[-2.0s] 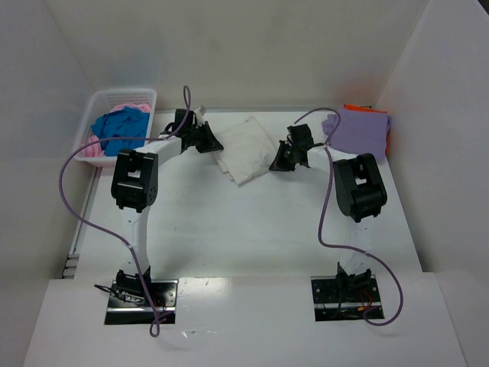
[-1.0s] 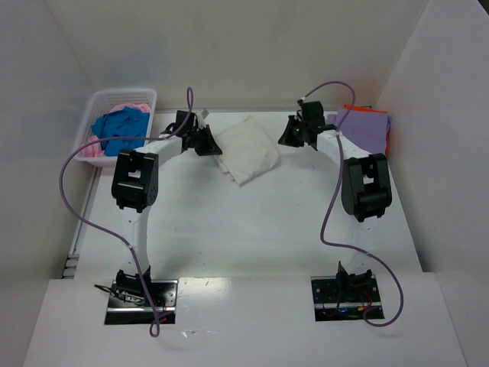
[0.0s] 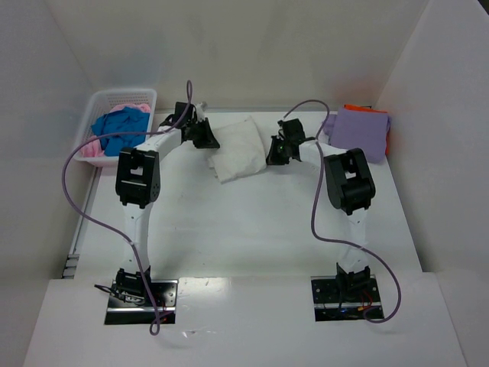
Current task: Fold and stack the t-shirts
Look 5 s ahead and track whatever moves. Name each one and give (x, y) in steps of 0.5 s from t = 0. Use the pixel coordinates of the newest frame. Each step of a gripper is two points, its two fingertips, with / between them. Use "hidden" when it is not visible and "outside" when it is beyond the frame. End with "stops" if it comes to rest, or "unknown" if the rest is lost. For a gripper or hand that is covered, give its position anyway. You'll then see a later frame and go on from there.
folded white t-shirt: (237, 149) (228, 153) (228, 154) (228, 154) (228, 154) (228, 154) (230, 154) (236, 150) (270, 139) (311, 129) (335, 131)
robot's left gripper: (219, 146)/(219, 146) (215, 146)/(215, 146) (211, 149)/(220, 146) (209, 150)/(220, 147) (209, 151)/(220, 148) (209, 153)/(220, 151) (207, 153)/(220, 150) (186, 117)/(204, 115) (189, 128)/(206, 126) (191, 132)/(207, 129) (193, 135)/(208, 132)
robot's right gripper: (265, 163)/(265, 163) (253, 176)/(253, 176) (263, 154)/(275, 158) (252, 157)/(265, 164) (249, 151)/(260, 159) (241, 149)/(253, 156) (248, 155)/(248, 155) (266, 140)/(267, 140) (299, 122)/(299, 122) (341, 120)/(341, 120) (358, 119)/(359, 119)

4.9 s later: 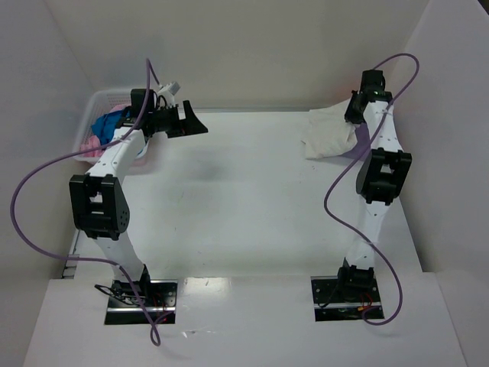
folded white t-shirt: (331, 131) (346, 129) (358, 128) (358, 136) stops
robot's right gripper: (349, 121)/(349, 121) (365, 118)/(365, 118) (385, 122)/(386, 122) (378, 125)/(392, 130) (363, 120)/(384, 129) (354, 135)/(356, 137) (359, 134)/(359, 134) (368, 119)/(368, 119) (363, 120)/(364, 121) (360, 117)/(364, 119) (350, 98)/(369, 106)

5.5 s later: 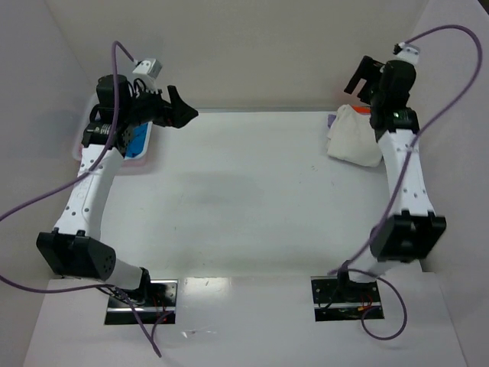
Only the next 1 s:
robot's left gripper: (177, 108)/(197, 112) (149, 137)/(174, 138) (135, 156)/(162, 152)
robot's right gripper: (353, 80)/(379, 91) (359, 122)/(384, 136) (355, 138)/(379, 152)

